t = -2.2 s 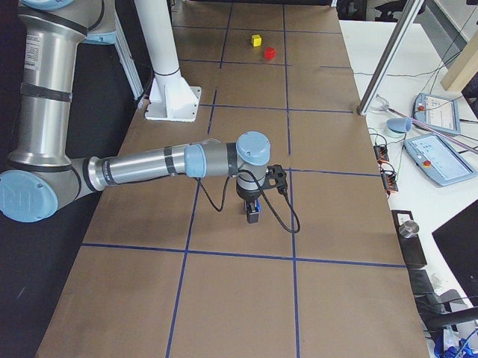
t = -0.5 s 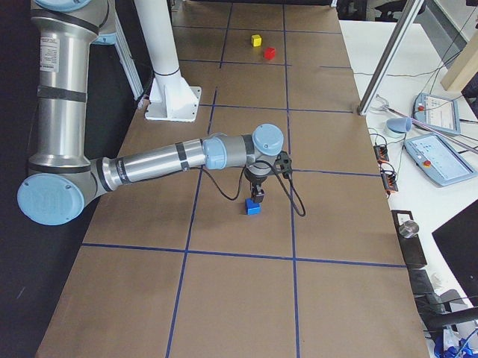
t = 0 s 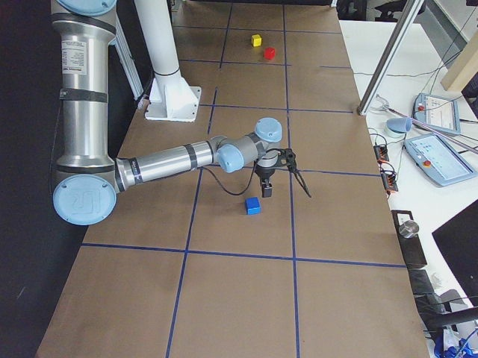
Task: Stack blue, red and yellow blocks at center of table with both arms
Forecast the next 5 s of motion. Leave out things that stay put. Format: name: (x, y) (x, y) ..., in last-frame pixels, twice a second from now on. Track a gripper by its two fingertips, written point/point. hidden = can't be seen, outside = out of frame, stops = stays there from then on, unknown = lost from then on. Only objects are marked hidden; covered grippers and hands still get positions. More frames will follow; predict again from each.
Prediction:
blue block: (252, 206) (252, 206) (252, 206) (254, 195) (260, 155) (264, 119) (261, 103) (259, 103) stops
robot's right gripper: (259, 177)/(264, 196) (252, 191)/(255, 210) (248, 196)/(251, 213) (251, 197)/(254, 209) (265, 162)/(266, 173) (262, 110)/(261, 119) (261, 98)/(259, 105) (260, 99)/(257, 106) (258, 99)/(256, 106) (256, 99)/(255, 106) (260, 91)/(259, 103)

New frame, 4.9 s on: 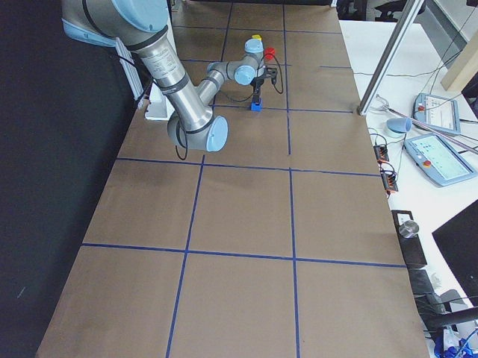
red block: (269, 53) (269, 53) (269, 53) (269, 53) (269, 53) (269, 53) (269, 53) (269, 55) (269, 67) (269, 78) (264, 84)
robot's left gripper: outside (259, 3)/(256, 8) (266, 30)/(261, 34) (270, 45)/(261, 50) (270, 46)/(261, 51) (270, 48)/(262, 54) (270, 52)/(264, 56) (271, 53)/(267, 57) (275, 63)/(274, 66) (263, 81)/(263, 86) (252, 91)/(251, 97)
robot's right gripper: (258, 93)/(257, 105) (267, 87)/(265, 101) (260, 102)/(260, 117) (258, 107)/(258, 123) (258, 107)/(258, 123) (258, 108)/(258, 124) (258, 108)/(258, 124) (257, 108)/(257, 124) (253, 117)/(252, 134) (251, 131)/(251, 148) (250, 135)/(249, 153)

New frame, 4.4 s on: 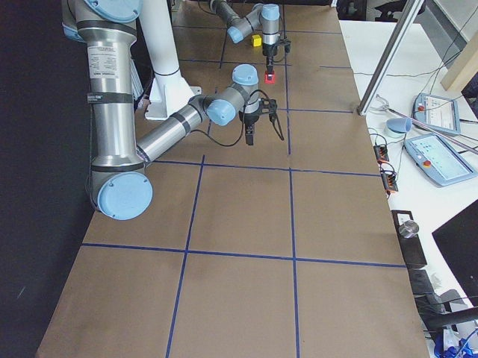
red block: (270, 77) (265, 83) (260, 90) (256, 95) stops
robot's left gripper: (265, 79)/(265, 84) (252, 90)/(252, 96) (254, 92)/(253, 98) (255, 92)/(254, 99) (256, 93)/(255, 100) (256, 93)/(255, 100) (257, 95)/(255, 101) (257, 95)/(255, 101) (256, 94)/(255, 101) (257, 93)/(255, 101) (260, 82)/(258, 91)

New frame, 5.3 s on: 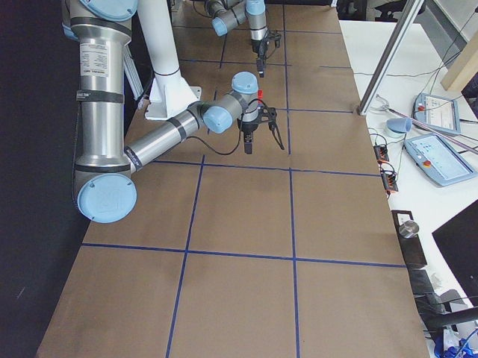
yellow block: hidden (256, 40) (256, 40) (256, 40) (256, 40) (256, 40) (256, 40) (260, 44) (264, 48) (269, 53) (266, 64)
robot's left gripper: (263, 70)/(261, 78) (266, 44)/(261, 52) (267, 25)/(260, 32) (259, 26)/(260, 34) (255, 30)/(259, 37) (253, 32)/(257, 38) (254, 34)/(258, 41) (254, 39)/(257, 43) (257, 40)/(260, 44) (269, 50)/(270, 53) (265, 67)/(264, 71)
robot's right gripper: (250, 135)/(249, 153) (250, 136)/(249, 154) (250, 136)/(249, 153) (250, 134)/(249, 152) (250, 132)/(249, 149) (249, 129)/(249, 147) (249, 127)/(248, 145) (248, 127)/(248, 145) (250, 126)/(250, 145) (258, 132)/(257, 150) (261, 150)/(263, 169)

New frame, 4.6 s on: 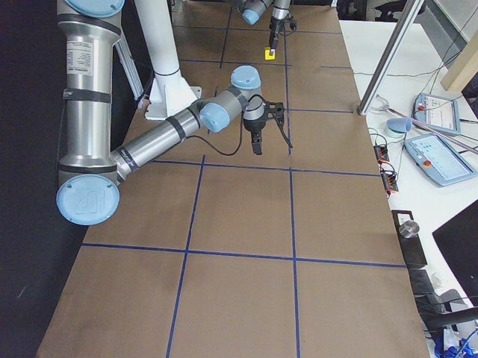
yellow block: (270, 54) (265, 66) (260, 79) (256, 88) stops
robot's left gripper: (268, 53)/(269, 56) (264, 70)/(264, 75) (258, 85)/(257, 91) (257, 87)/(256, 93) (258, 87)/(257, 93) (258, 87)/(257, 93) (258, 86)/(257, 93) (258, 85)/(257, 93) (258, 81)/(257, 92) (260, 59)/(258, 67) (261, 30)/(257, 37)
robot's right gripper: (259, 135)/(259, 154) (261, 153)/(263, 173) (260, 158)/(263, 179) (259, 158)/(262, 178) (259, 159)/(261, 179) (259, 159)/(262, 179) (259, 159)/(262, 179) (259, 159)/(262, 179) (260, 159)/(262, 179) (261, 162)/(264, 182) (264, 178)/(267, 201)

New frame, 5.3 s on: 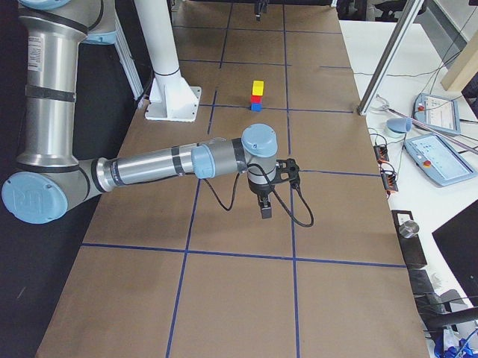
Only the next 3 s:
robot's left gripper: (263, 15)/(258, 22) outside outside stops
robot's right gripper: (262, 190)/(266, 214) (255, 202)/(260, 227) (246, 212)/(250, 237) (246, 213)/(250, 238) (245, 217)/(248, 243) stops

